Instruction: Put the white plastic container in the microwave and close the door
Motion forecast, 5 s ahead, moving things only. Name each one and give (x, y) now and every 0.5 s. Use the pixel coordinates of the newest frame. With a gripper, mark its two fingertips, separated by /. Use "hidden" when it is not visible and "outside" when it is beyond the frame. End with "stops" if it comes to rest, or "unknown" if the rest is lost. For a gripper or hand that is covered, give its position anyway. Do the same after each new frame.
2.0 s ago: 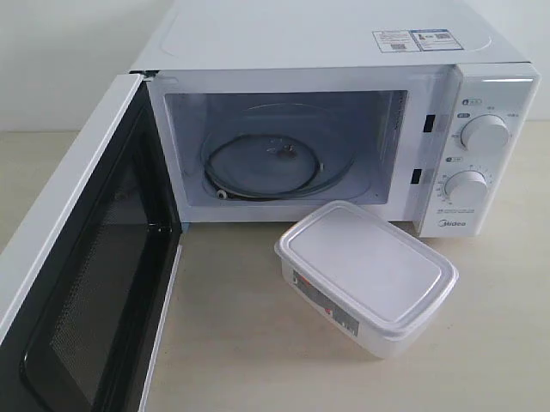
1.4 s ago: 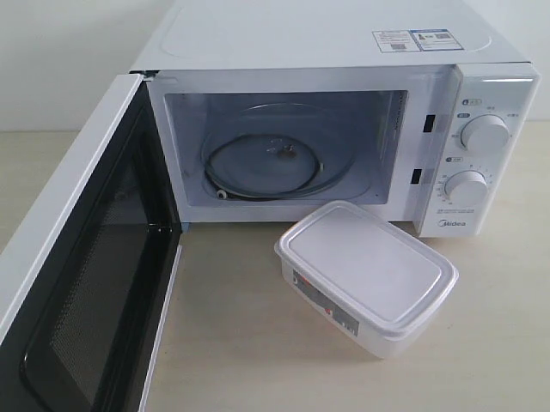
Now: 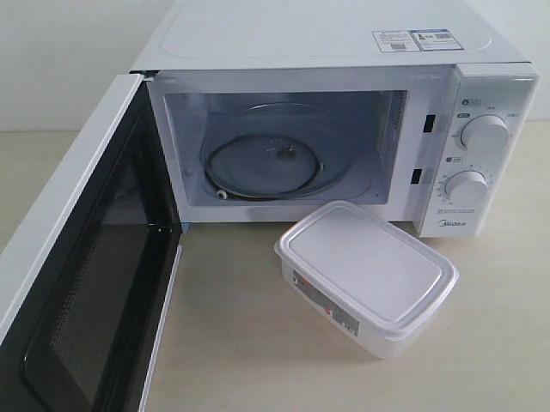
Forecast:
white plastic container: (365, 278) (365, 278) (345, 284) (317, 295) (308, 300) (308, 300) (308, 300) (308, 300) (306, 299) (302, 299) (289, 295)
robot's right gripper: outside (488, 216)/(489, 216) (431, 257)/(432, 257) (371, 304)/(371, 304) (393, 264)/(393, 264) (373, 284)/(373, 284) (371, 282)/(406, 296) (349, 284)/(382, 306) (343, 265)/(375, 287) (342, 276)/(359, 290) (339, 281)/(344, 284)

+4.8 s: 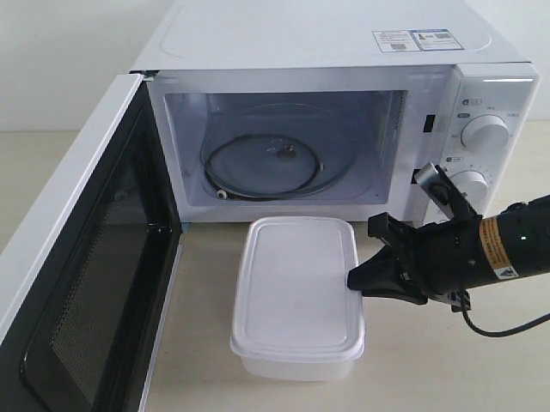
white plastic container: (298, 298) (274, 291) (283, 229) (291, 167) (288, 146) (292, 147) (295, 142) (292, 140) (289, 141) (288, 148) (287, 148)
robot's right gripper: (348, 281)/(352, 284) (325, 273)/(329, 277) (313, 219)/(317, 223) (335, 165)/(337, 171) (314, 141)/(317, 147) (314, 158)/(316, 164) (320, 149)/(321, 155) (313, 148)/(315, 154) (307, 130)/(319, 161) (277, 182)/(277, 182) (294, 213)/(294, 213)

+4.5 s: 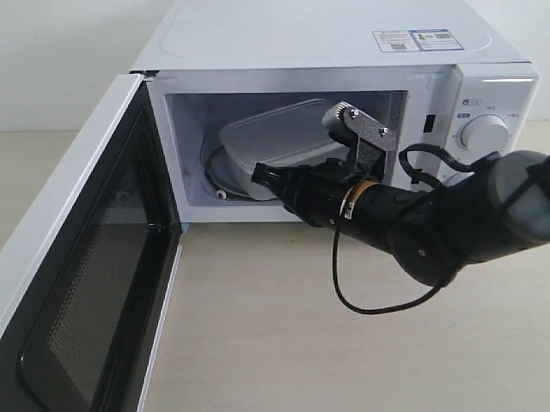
robot's right gripper: (277, 182)/(277, 182) (294, 213)/(294, 213) (339, 168)/(339, 168) (342, 158)/(342, 158) (436, 133)/(436, 133) outside outside outside outside stops

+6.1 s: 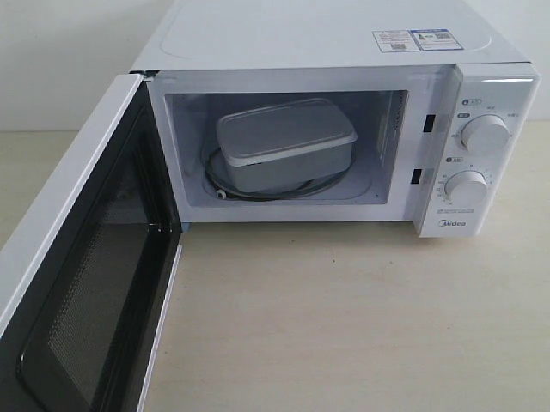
white microwave door: (93, 270) (93, 270) (234, 259) (294, 191) (295, 175) (297, 169) (297, 169) (297, 169) (295, 165) (293, 160) (292, 156)
robot's left gripper: outside (19, 212)/(22, 212) (125, 195)/(127, 196) (90, 151)/(93, 152) (47, 147)/(50, 148) outside stops
robot's right gripper: outside outside outside outside outside outside outside (424, 43)/(425, 43) (366, 136)/(367, 136) (360, 122)/(360, 122) (368, 115)/(368, 114)

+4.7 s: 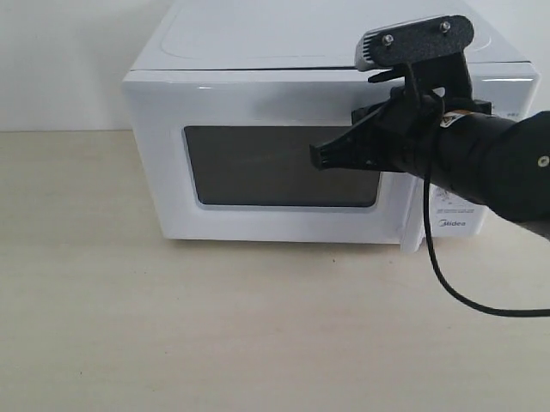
robot's right gripper: (360, 118)/(361, 118) (381, 112)/(381, 112) (381, 130)/(381, 130) (462, 69)/(462, 69) outside outside outside outside outside stops

